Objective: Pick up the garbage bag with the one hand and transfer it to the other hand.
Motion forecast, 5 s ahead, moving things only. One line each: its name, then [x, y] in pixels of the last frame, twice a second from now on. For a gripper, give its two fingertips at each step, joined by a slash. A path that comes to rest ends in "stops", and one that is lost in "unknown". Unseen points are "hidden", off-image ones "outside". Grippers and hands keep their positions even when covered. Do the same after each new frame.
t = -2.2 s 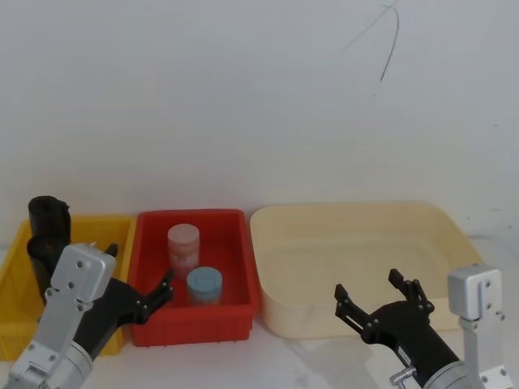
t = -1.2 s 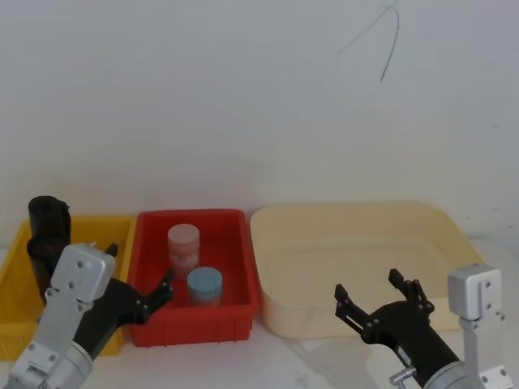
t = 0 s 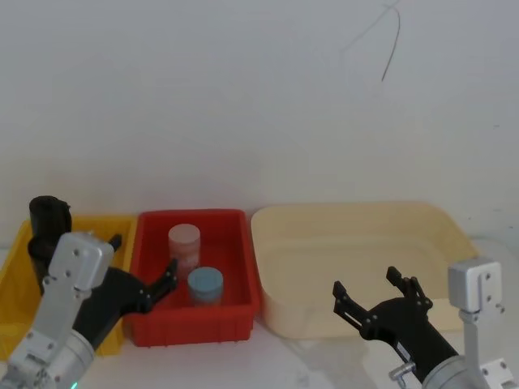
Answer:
robot's left gripper: [133, 236]/[185, 263] [103, 214]/[159, 240] [5, 234]/[72, 256] outside/[47, 266] [7, 243]/[66, 261] [29, 240]/[83, 258] [55, 238]/[103, 255] [63, 237]/[109, 253] stops
robot's right gripper: [341, 282]/[392, 267] [306, 262]/[357, 245] [250, 248]/[301, 227] [217, 243]/[267, 218] [204, 246]/[254, 219] [198, 249]/[246, 222] [191, 254]/[239, 226] [181, 261]/[228, 234] [176, 269]/[222, 242] [182, 273]/[226, 246] [185, 285]/[228, 257]

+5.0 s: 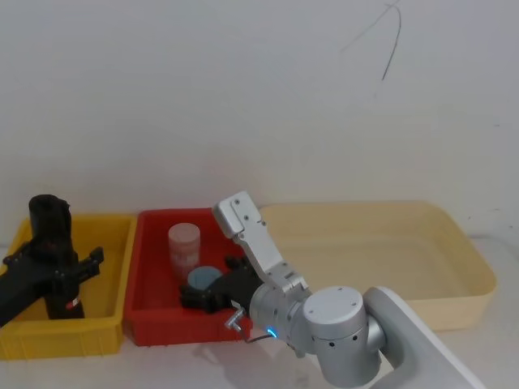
black garbage bag roll: [58, 280] [58, 280] [58, 280] [59, 280] [62, 280] [64, 280] [68, 259] [72, 233] [87, 193] [116, 137] [165, 115]
toothpick jar with blue lid: [206, 289] [206, 290] [207, 291] [207, 291] [207, 291] [207, 291] [210, 278] [215, 262] [240, 228] [289, 175] [353, 178]
robot's left gripper: [65, 236]/[112, 252] [65, 236]/[112, 252] [65, 236]/[112, 252] [65, 236]/[112, 252] [74, 238]/[104, 248] [76, 239]/[102, 248] [76, 239]/[102, 248] [77, 207]/[104, 218] [97, 132]/[123, 147] [130, 88]/[153, 104] [181, 67]/[198, 81]
robot's right gripper: [185, 285]/[228, 257] [186, 291]/[225, 265] [192, 289]/[220, 271] [192, 290]/[220, 272] [192, 291]/[220, 273] [192, 292]/[220, 274] [192, 292]/[220, 274] [195, 272]/[224, 256] [221, 200]/[253, 189] [278, 155]/[311, 150] [344, 158]/[377, 155]

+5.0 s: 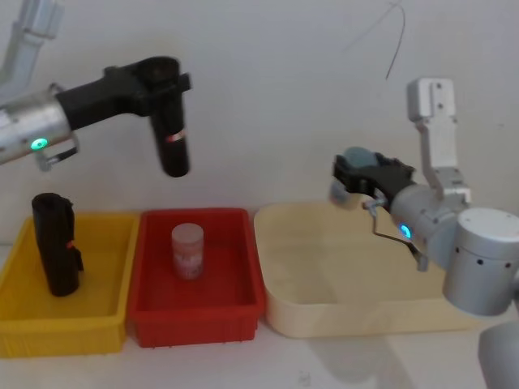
black garbage bag roll: [165, 115] [187, 110] [204, 106] stops
toothpick jar with blue lid: [353, 178] [385, 226] [411, 264] [411, 264] [411, 264] [411, 264] [411, 264] hidden [411, 264] stops
robot's left gripper: [181, 67]/[198, 81] [210, 59]/[225, 73] [218, 56]/[233, 71] stops
robot's right gripper: [344, 158]/[377, 155] [403, 188]/[437, 188] [416, 207]/[468, 206] [410, 207]/[462, 205] [387, 201]/[437, 196] [361, 196]/[408, 187] [323, 168]/[373, 159] [253, 135]/[309, 124] [215, 128]/[273, 115] [190, 130]/[249, 113] [177, 133]/[235, 117]

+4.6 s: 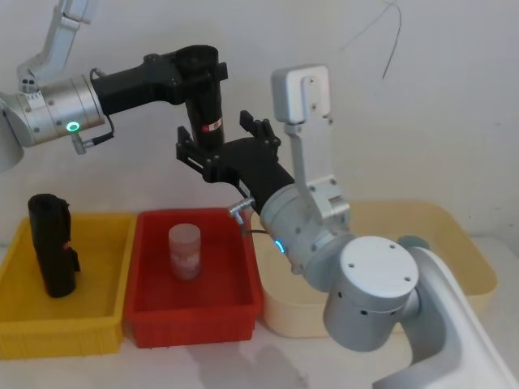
robot's right gripper: [186, 130]/[245, 113] [176, 134]/[233, 117] [175, 134]/[230, 118] [181, 126]/[234, 113] [183, 122]/[232, 111] [194, 119]/[221, 113] stops

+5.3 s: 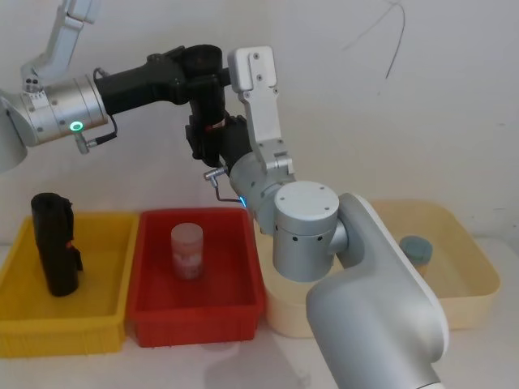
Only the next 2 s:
black garbage bag roll: [208, 105] [242, 95] [278, 131] [307, 197] [336, 263]
robot's right gripper: [196, 118]/[221, 112] [228, 106]/[254, 101] [296, 102]/[322, 99] [335, 102]/[369, 99] [337, 103]/[394, 99]

